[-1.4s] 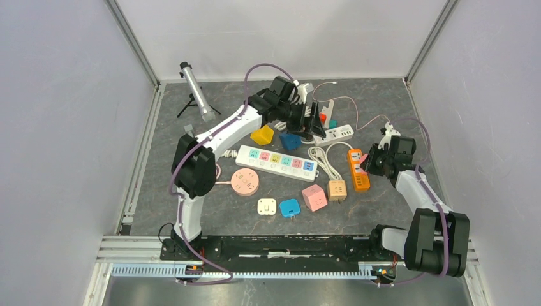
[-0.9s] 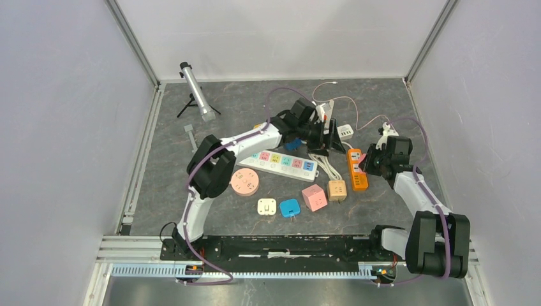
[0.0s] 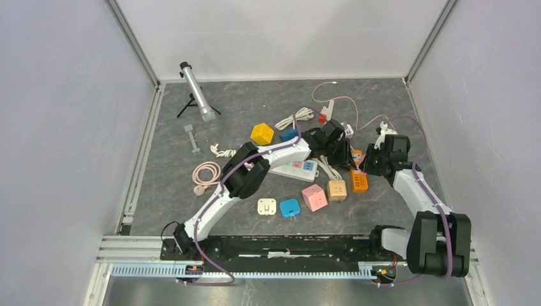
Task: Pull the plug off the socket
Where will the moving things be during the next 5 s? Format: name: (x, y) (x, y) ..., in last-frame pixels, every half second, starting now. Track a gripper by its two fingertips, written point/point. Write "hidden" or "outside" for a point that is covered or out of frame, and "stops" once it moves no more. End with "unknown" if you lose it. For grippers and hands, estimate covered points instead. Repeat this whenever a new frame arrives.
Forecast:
pink square plug: (363, 161) (363, 161) (376, 152) (374, 160) (374, 166) (368, 158) (365, 151) (364, 150) (363, 145) (363, 139) (363, 137)
robot's left gripper: (350, 170)/(356, 169) (350, 170)/(355, 169) (346, 170)/(355, 169) (326, 140)/(345, 144) (251, 124)/(272, 124) (229, 115)/(253, 116) (224, 116)/(250, 116) (221, 116)/(247, 116) (206, 122)/(233, 119) (178, 141)/(205, 132) (141, 161)/(167, 151)
robot's right gripper: (360, 166)/(363, 167) (361, 165)/(364, 165) (373, 155)/(376, 155) (376, 165)/(380, 166) (370, 168)/(373, 169) (366, 171)/(378, 173) (371, 169)/(389, 172) (365, 150)/(376, 152) (366, 138)/(370, 140) (370, 124)/(384, 130) (396, 116)/(424, 124)

